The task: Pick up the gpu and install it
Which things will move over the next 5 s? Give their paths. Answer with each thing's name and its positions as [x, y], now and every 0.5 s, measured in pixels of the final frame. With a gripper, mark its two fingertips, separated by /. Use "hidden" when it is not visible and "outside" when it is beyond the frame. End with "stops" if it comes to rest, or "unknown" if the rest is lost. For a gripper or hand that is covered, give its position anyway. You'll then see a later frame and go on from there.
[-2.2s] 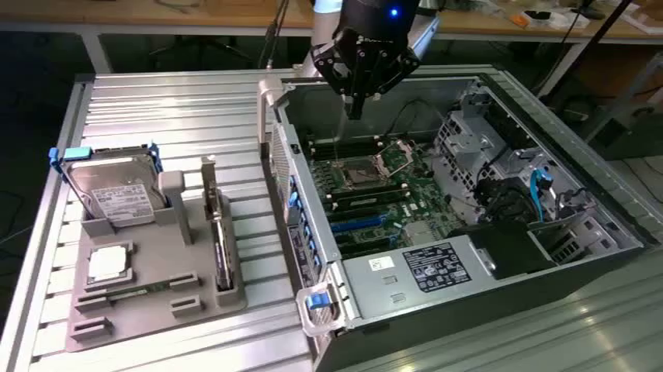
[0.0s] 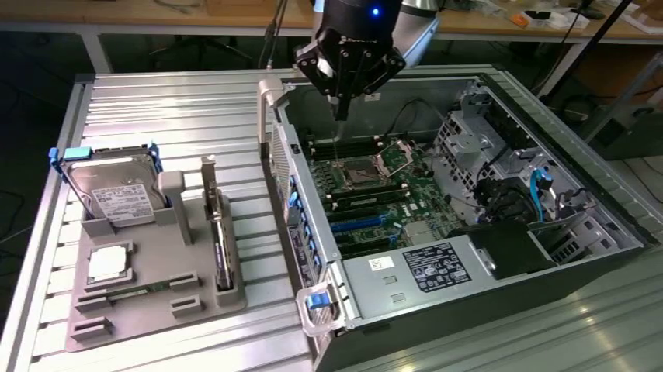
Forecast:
gripper: [339, 114]/[339, 114] [335, 114]/[335, 114] [332, 115]/[331, 115] [328, 115]/[327, 115] [324, 115]/[324, 115] [321, 115]/[321, 115] [318, 116]/[317, 116] [314, 116]/[313, 116] [311, 116]/[311, 116] [308, 116]/[307, 116] [305, 117]/[305, 117]

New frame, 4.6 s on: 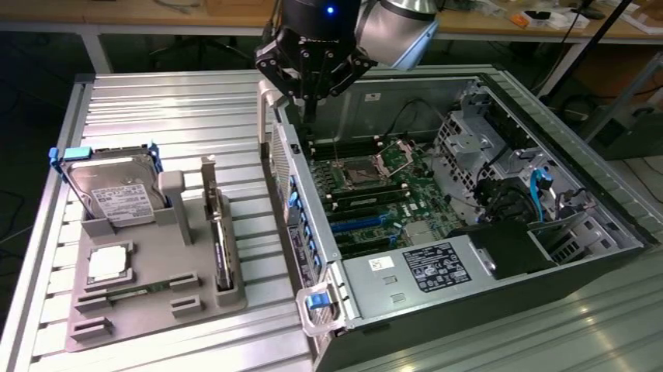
gripper: [307, 116]/[307, 116] [305, 117]/[304, 117] [302, 117]/[302, 117] [300, 117]/[300, 117] [297, 117]/[297, 117] [292, 117]/[292, 117] [288, 118]/[288, 118] [284, 118]/[283, 118] [281, 118]/[280, 118] [278, 119]/[277, 119] [275, 119]/[275, 119]

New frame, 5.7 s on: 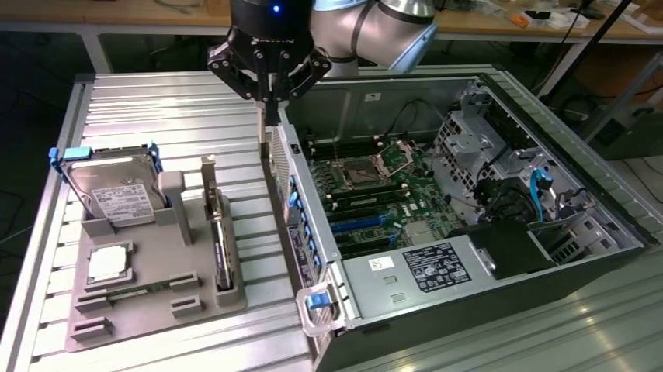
gripper: [271, 119]/[270, 119] [268, 119]/[268, 119] [266, 120]/[265, 120] [263, 120]/[262, 120] [260, 120]/[260, 120] [258, 120]/[258, 120] [254, 120]/[254, 120] [252, 121]/[252, 121] [250, 121]/[250, 121] stops

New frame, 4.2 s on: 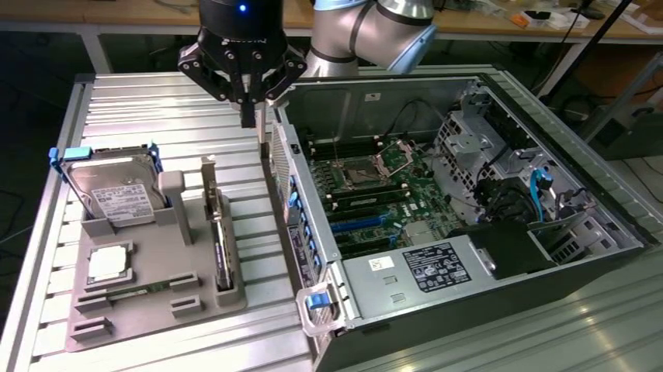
gripper: [249, 121]/[249, 121] [247, 121]/[246, 121] [245, 121]/[244, 121] [242, 121]/[242, 121] [240, 122]/[239, 122] [237, 122]/[237, 122] [235, 122]/[235, 122] [233, 122]/[232, 122] [229, 123]/[229, 123] [226, 125]/[226, 125] [223, 129]/[223, 129]

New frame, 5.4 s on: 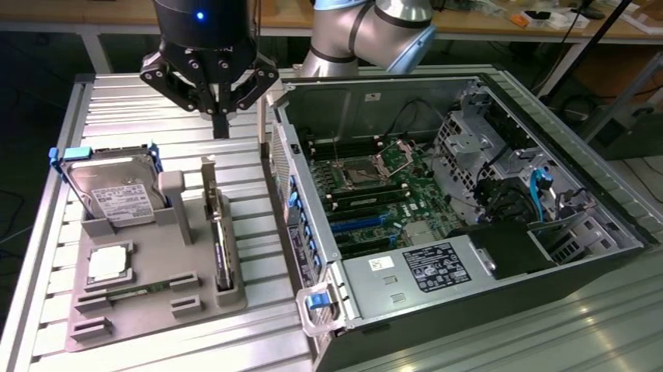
gripper: [222, 131]/[221, 131] [222, 132]/[221, 132] [222, 132]/[221, 132] [223, 133]/[221, 133] [234, 132]/[209, 133] [239, 131]/[204, 133] [239, 132]/[204, 133] [239, 135]/[204, 137] [240, 140]/[205, 142] [241, 145]/[205, 147] [241, 150]/[205, 152]

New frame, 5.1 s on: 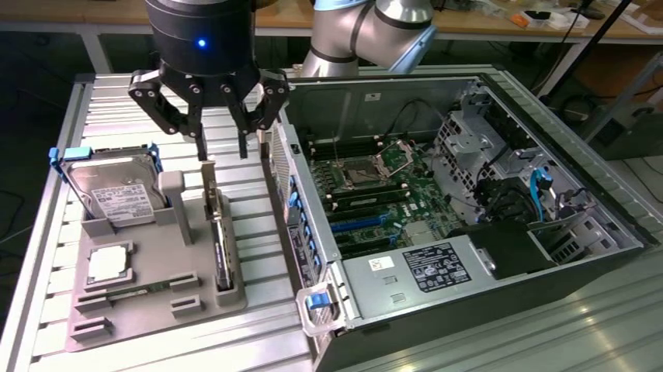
gripper: [241, 150]/[205, 153] [241, 153]/[205, 155] [242, 155]/[205, 158] [242, 158]/[205, 160] [241, 160]/[205, 163] [241, 163]/[205, 166] [241, 172]/[204, 175] [241, 178]/[205, 182] [242, 185]/[206, 189] [242, 190]/[206, 193] [242, 194]/[207, 198]

